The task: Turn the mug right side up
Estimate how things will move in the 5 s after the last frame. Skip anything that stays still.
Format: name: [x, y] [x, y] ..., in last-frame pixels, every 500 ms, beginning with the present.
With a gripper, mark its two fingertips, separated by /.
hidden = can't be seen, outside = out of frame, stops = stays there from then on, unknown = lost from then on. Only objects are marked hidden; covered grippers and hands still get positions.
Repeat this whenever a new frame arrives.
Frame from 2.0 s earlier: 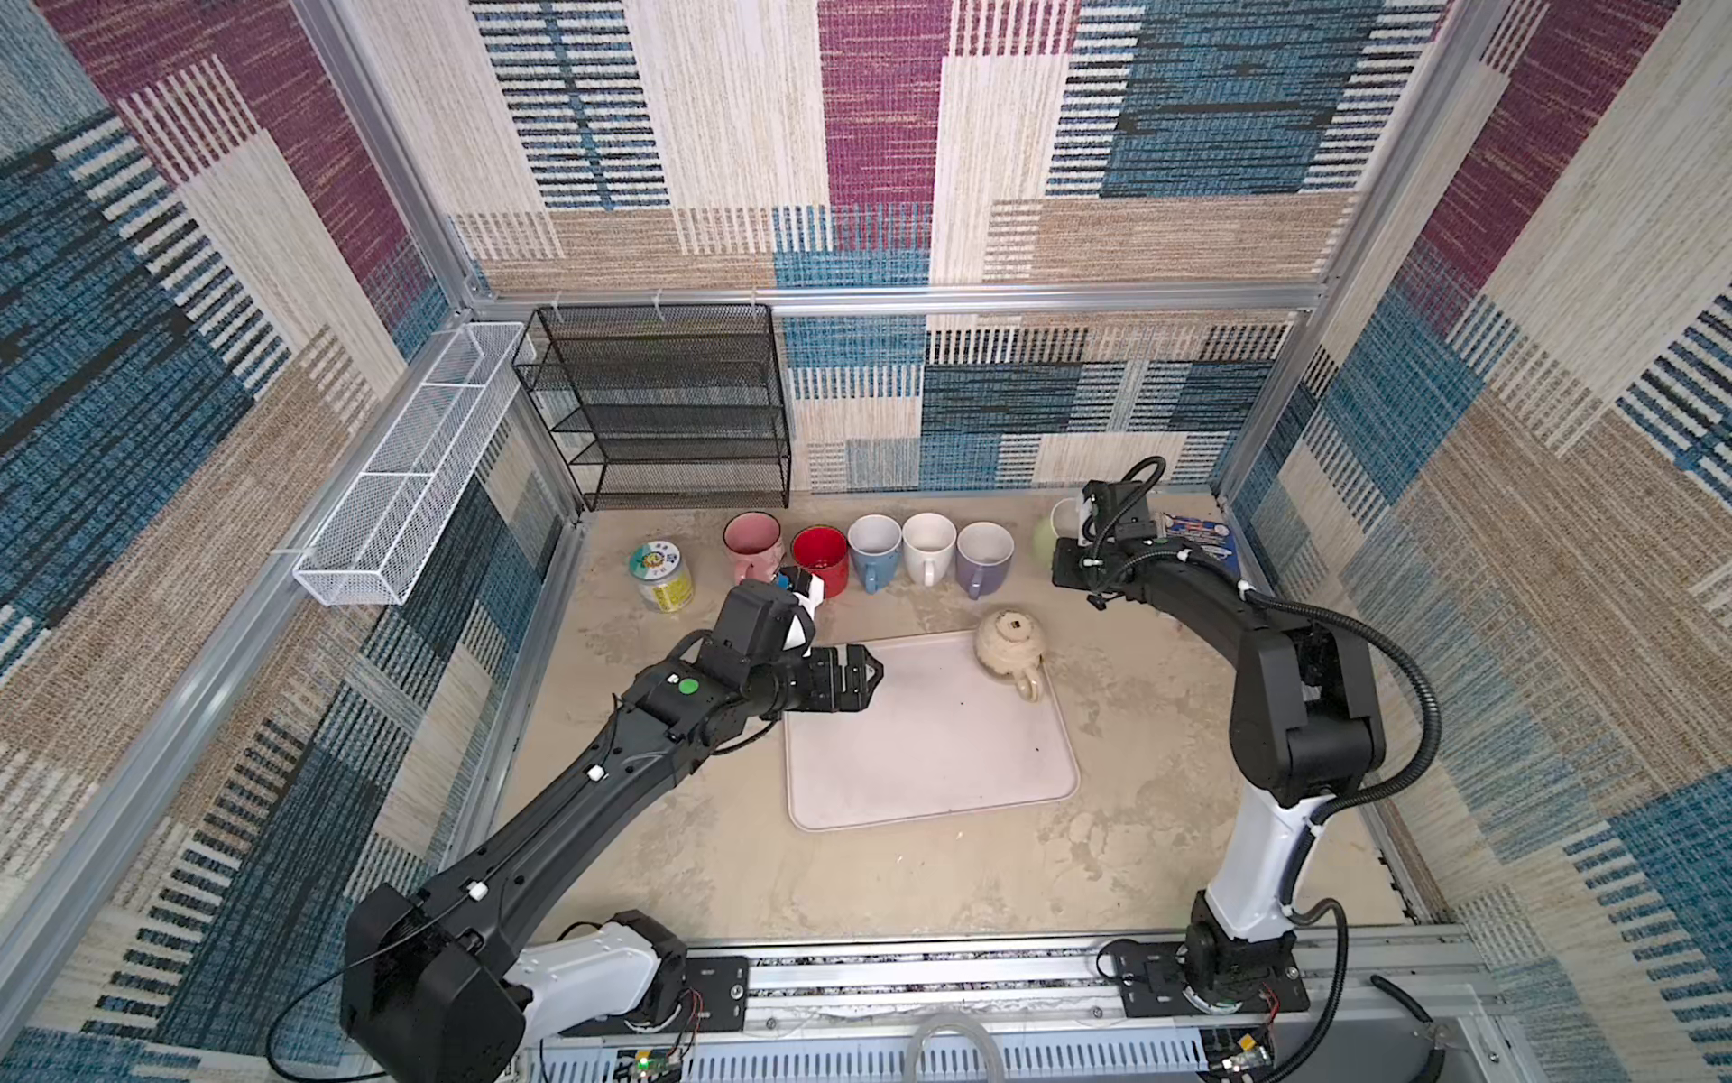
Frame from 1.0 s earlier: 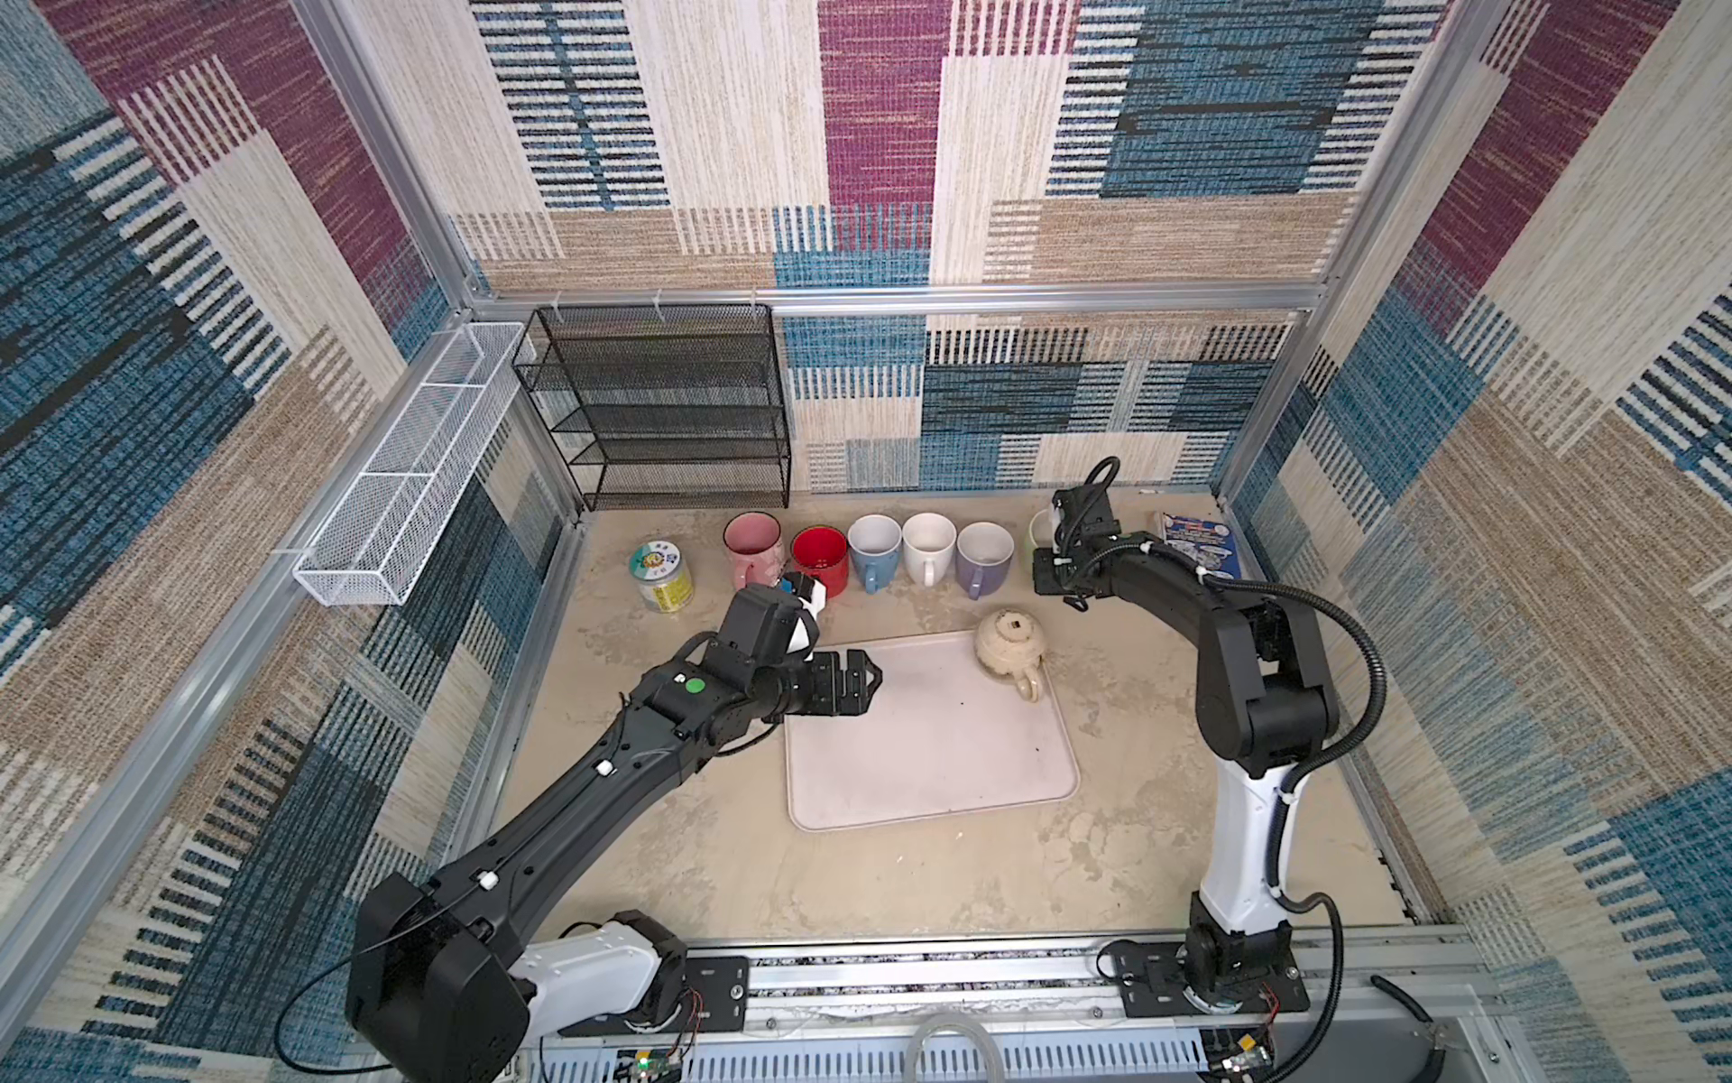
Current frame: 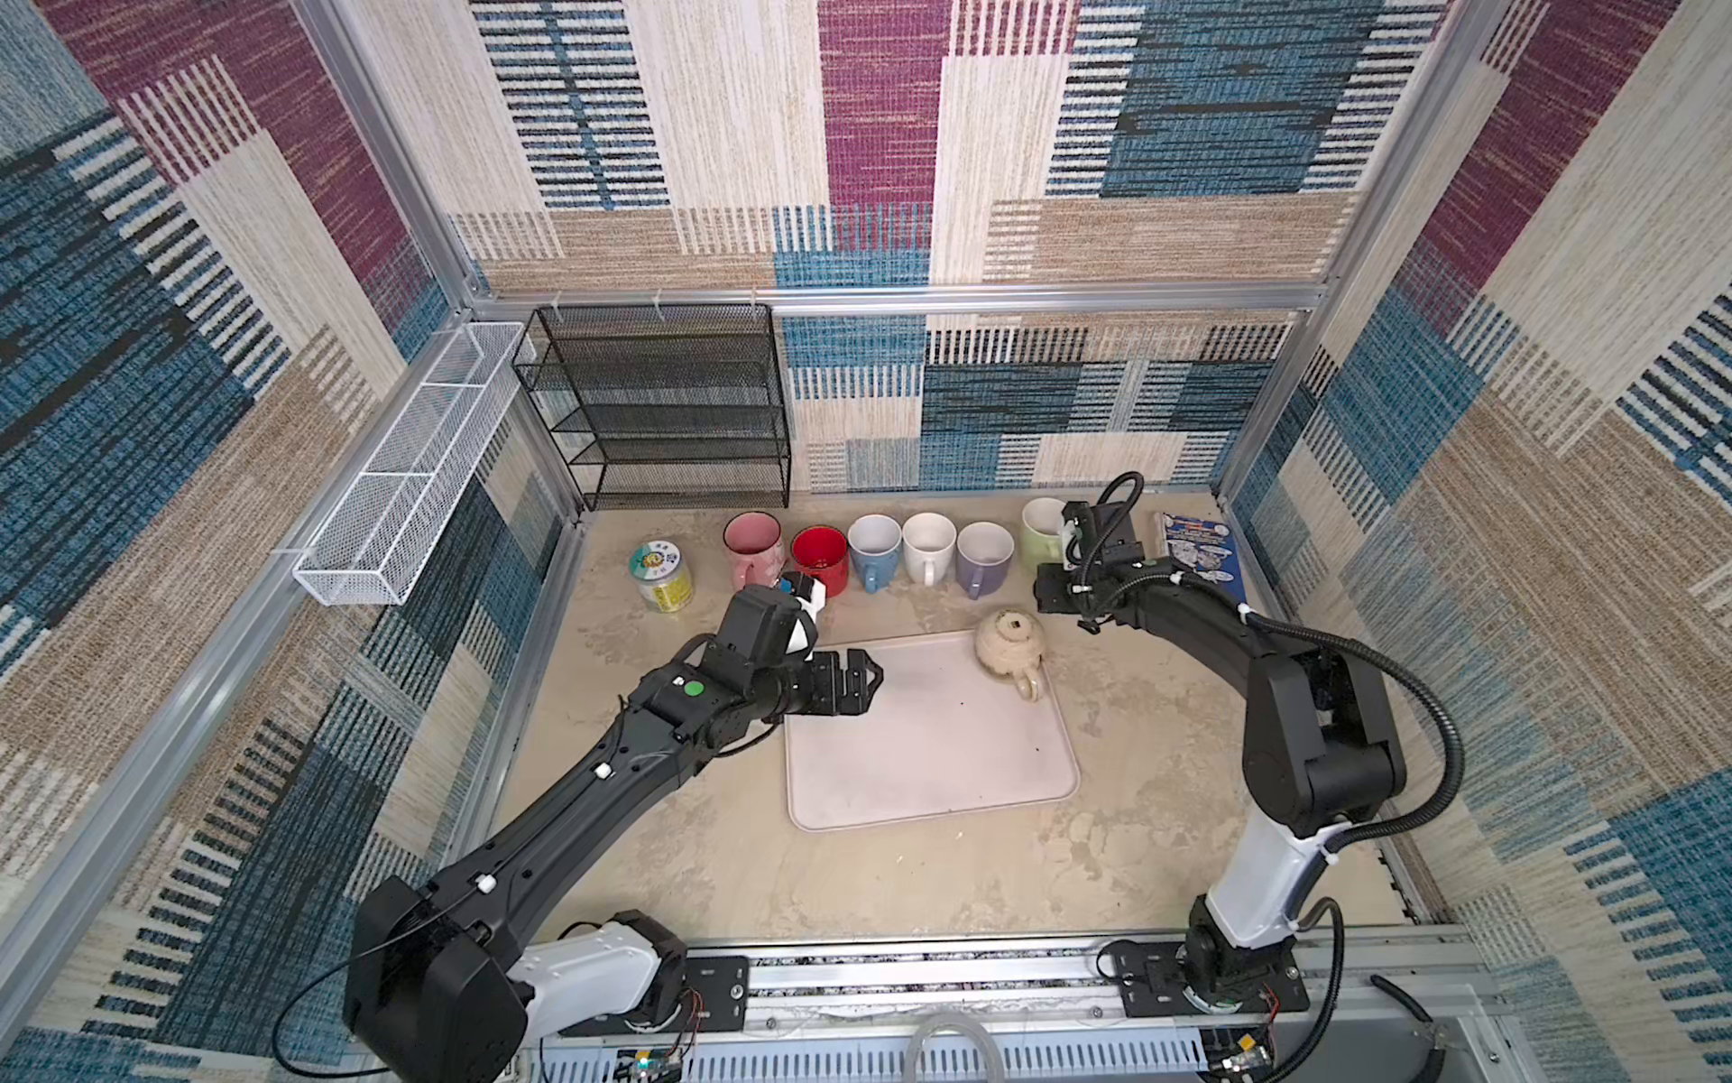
beige mug: [1009, 647] [1007, 650] [998, 658] [972, 680] [974, 680] hidden hidden hidden hidden hidden [980, 669]
robot's left gripper: [816, 677]/[882, 676] [816, 684]/[881, 684] [813, 699]/[877, 698] [816, 705]/[876, 704] [867, 711]/[913, 717] [940, 708]/[979, 721] [962, 708]/[997, 719] [961, 711]/[986, 719] [963, 705]/[975, 709] stops
robot's right gripper: [1036, 589]/[1071, 589] [1015, 596]/[1053, 598] [996, 626]/[1027, 628] [982, 657]/[1010, 656] [1006, 660]/[1038, 660] [1061, 667]/[1093, 678] [1068, 676]/[1094, 685] [1065, 676]/[1089, 685] [1064, 677]/[1087, 685] [1061, 676]/[1082, 683] [1056, 677]/[1072, 680]

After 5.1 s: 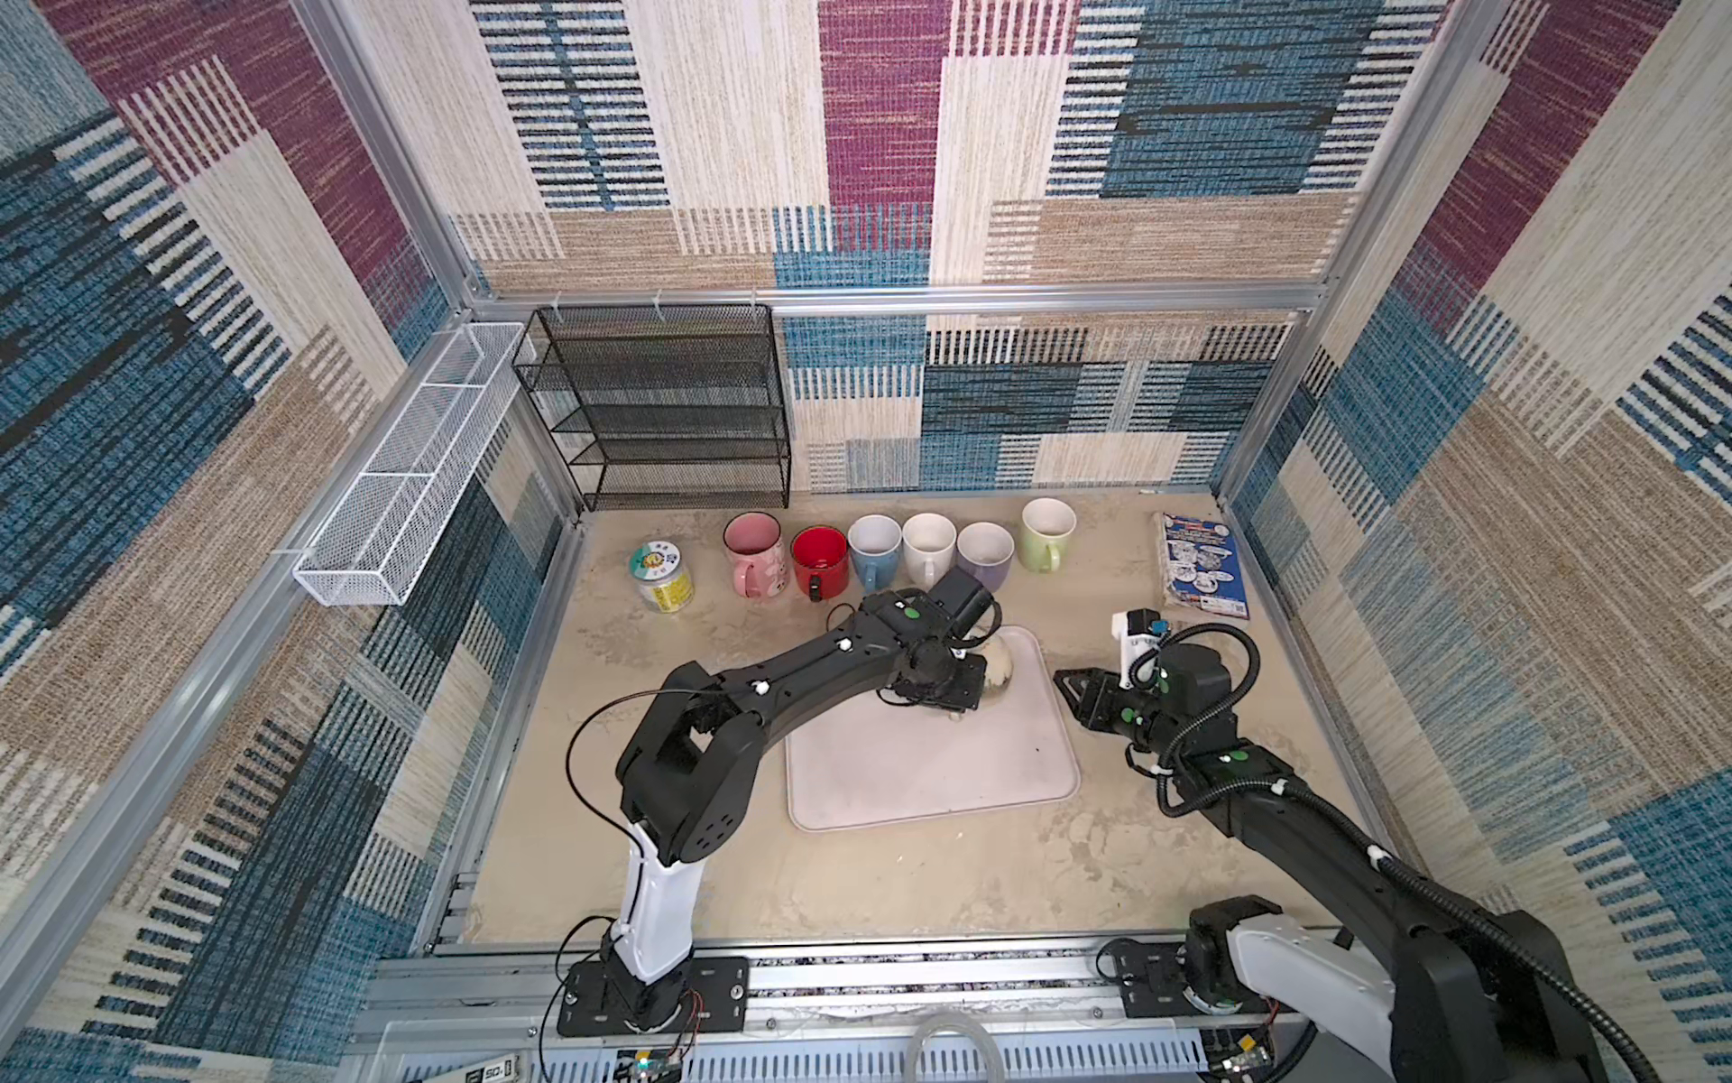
beige mug: [980, 669] [969, 651] [959, 628] [963, 603] [971, 589] [975, 578] [978, 569] stops
robot's left gripper: [956, 698]/[969, 701] [946, 693]/[959, 692] [944, 671]/[955, 668] [952, 649]/[962, 645] [957, 630]/[966, 626] [964, 617]/[972, 612] [966, 613]/[974, 609] stops
robot's right gripper: [1055, 676]/[1070, 679] [1042, 683]/[1051, 684] [1021, 707]/[1026, 711] [1009, 678]/[1010, 686] [992, 649]/[992, 659] [982, 633]/[981, 644] [974, 618]/[973, 628] [969, 609]/[967, 620] [969, 600]/[967, 608] stops

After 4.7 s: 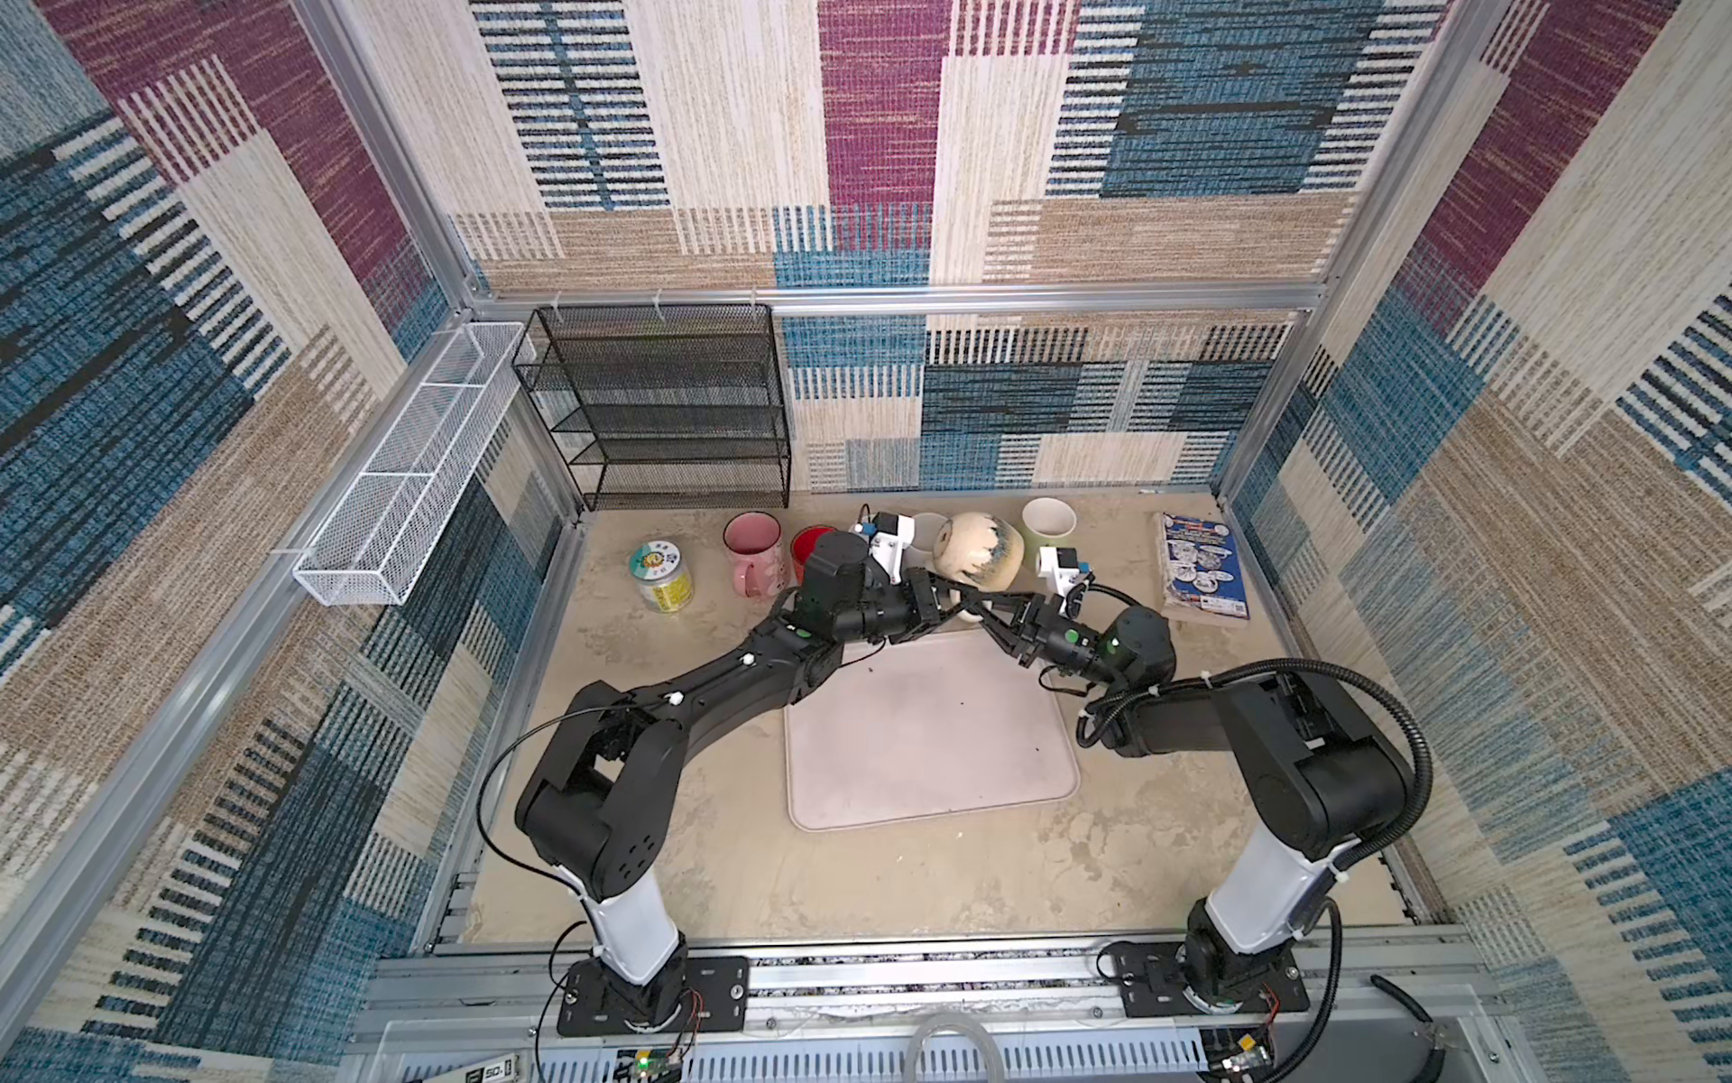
beige mug: [980, 558] [981, 566] [987, 578] [993, 590] [1018, 588] [1045, 582] [1080, 563] [1107, 559] [1123, 554] stops
robot's left gripper: [973, 600]/[979, 595] [970, 614]/[976, 610] [960, 637]/[972, 628] [939, 647]/[961, 636] [885, 673]/[928, 665] [832, 695]/[896, 689] [811, 711]/[878, 705] stops
robot's right gripper: [970, 597]/[968, 601] [971, 607]/[970, 613] [977, 624]/[977, 629] [987, 630]/[988, 636] [1016, 624]/[1020, 629] [1047, 620]/[1054, 625] [1073, 597]/[1083, 602] [1100, 600]/[1110, 605] [1127, 588]/[1138, 592] [1122, 580]/[1134, 581] [1108, 579]/[1120, 579]

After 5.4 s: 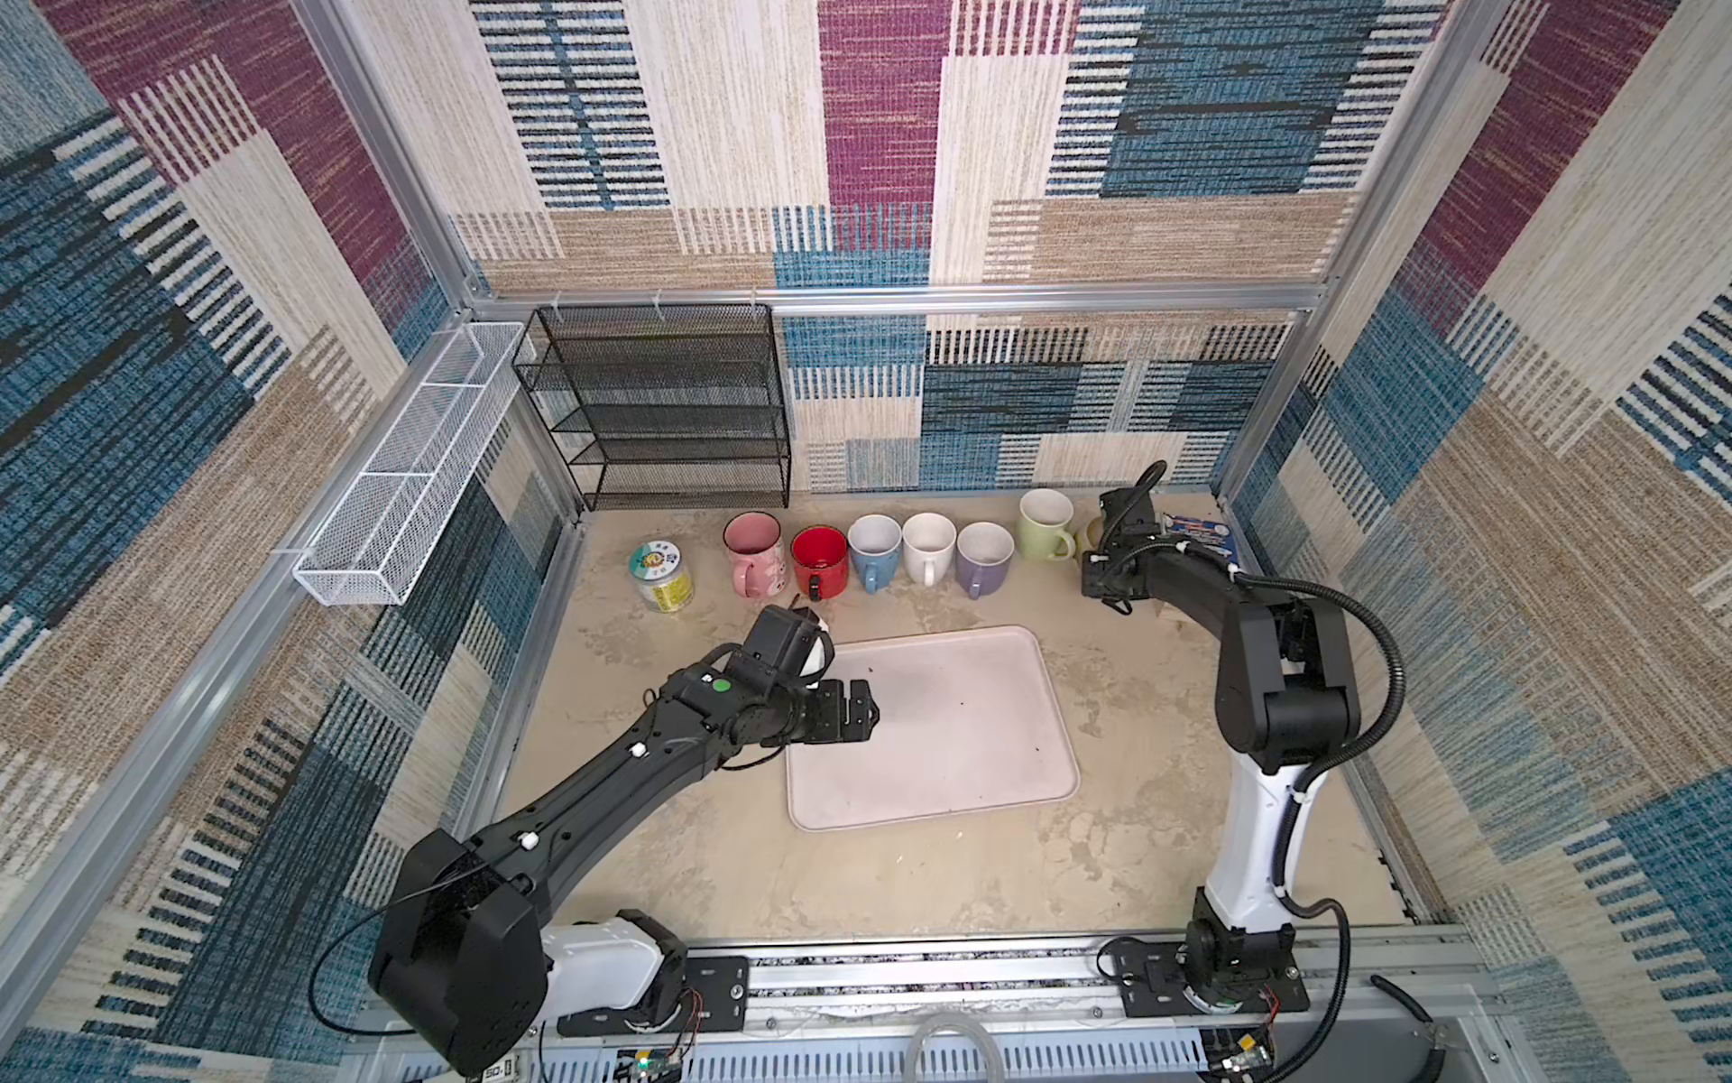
robot's left gripper: [811, 723]/[878, 717] [811, 722]/[878, 716] [811, 722]/[878, 716] [812, 723]/[879, 718] [812, 723]/[879, 718] [812, 723]/[879, 718] [812, 723]/[879, 717] [810, 721]/[877, 716] [809, 719]/[876, 714] [802, 698]/[872, 693] [739, 658]/[817, 648]
robot's right gripper: [1103, 580]/[1117, 580] [1101, 570]/[1129, 572] [1077, 531]/[1097, 531] [1062, 541]/[1085, 540] [1056, 545]/[1077, 544] [1058, 546]/[1068, 546] [1054, 551]/[1062, 551] [1061, 569]/[1070, 568] [1050, 577]/[1065, 575] [1047, 569]/[1076, 566] [1069, 563]/[1137, 563]

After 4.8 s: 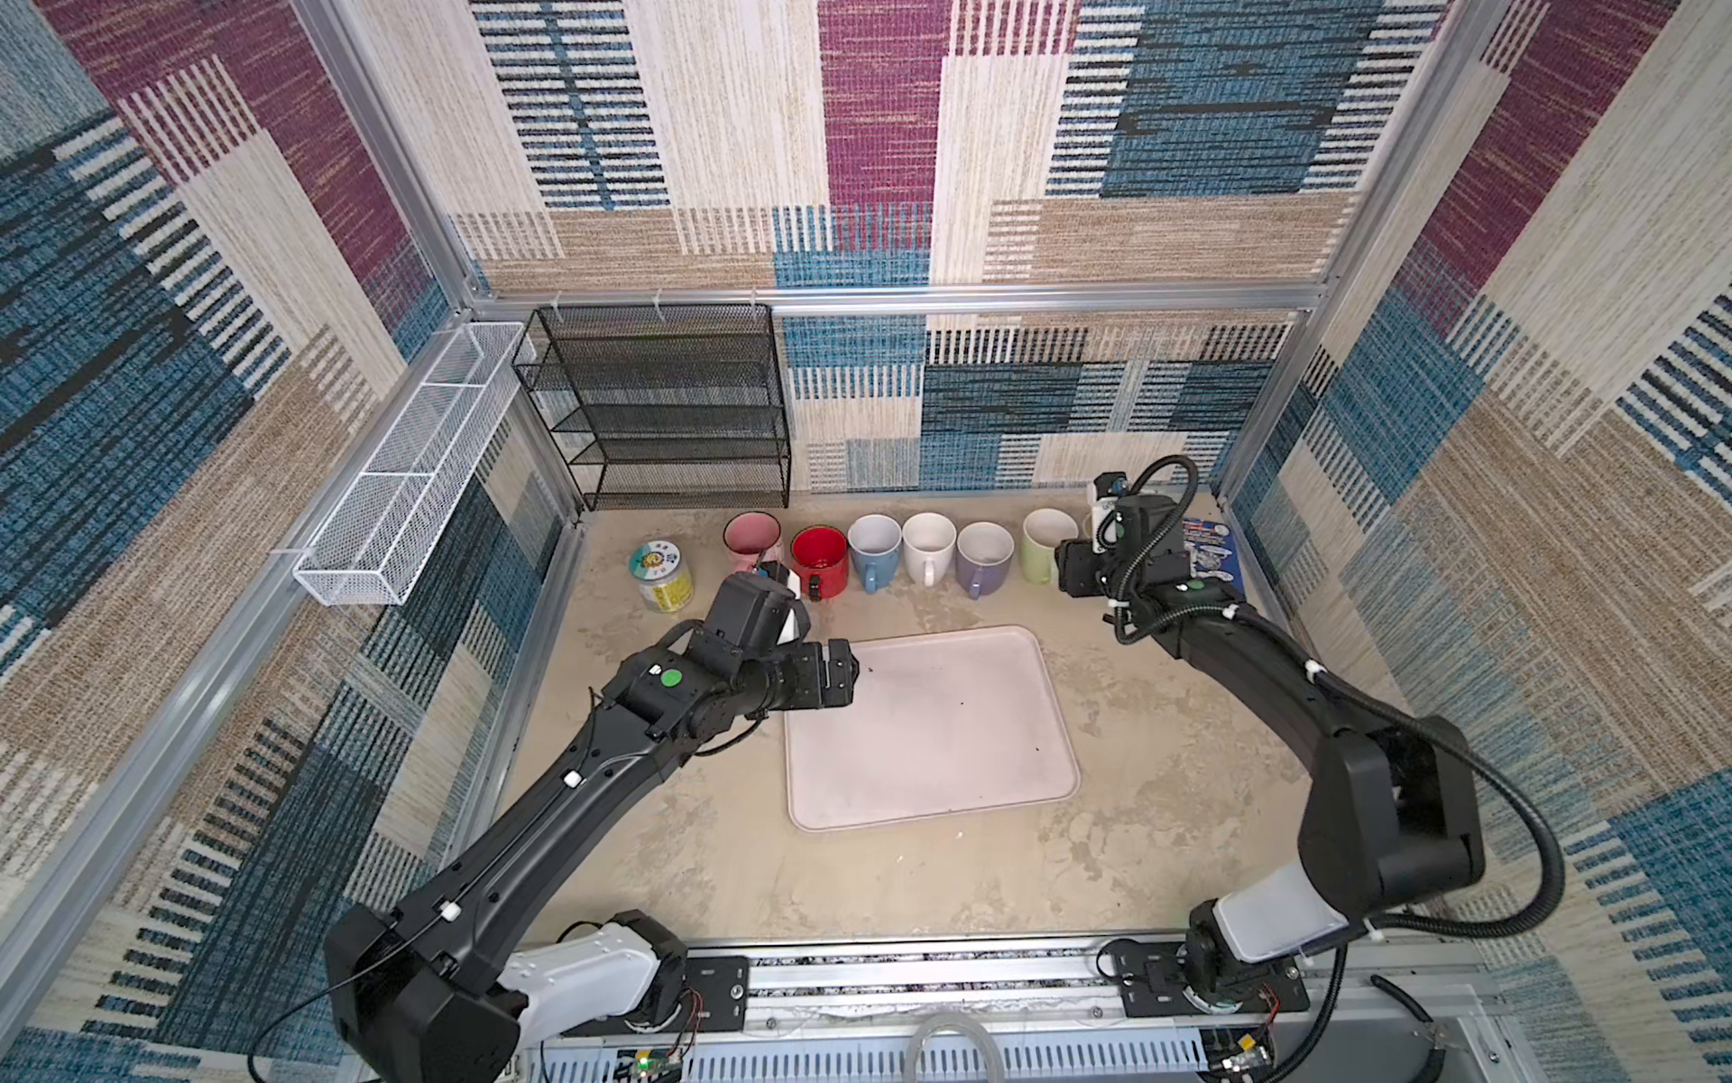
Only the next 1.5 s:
robot's left gripper: [783, 674]/[856, 669] [659, 661]/[742, 638] [593, 663]/[672, 637] [649, 664]/[717, 659]
robot's right gripper: [1058, 552]/[1100, 550] [1098, 584]/[1171, 591] [1123, 629]/[1198, 640] [1137, 649]/[1212, 661]

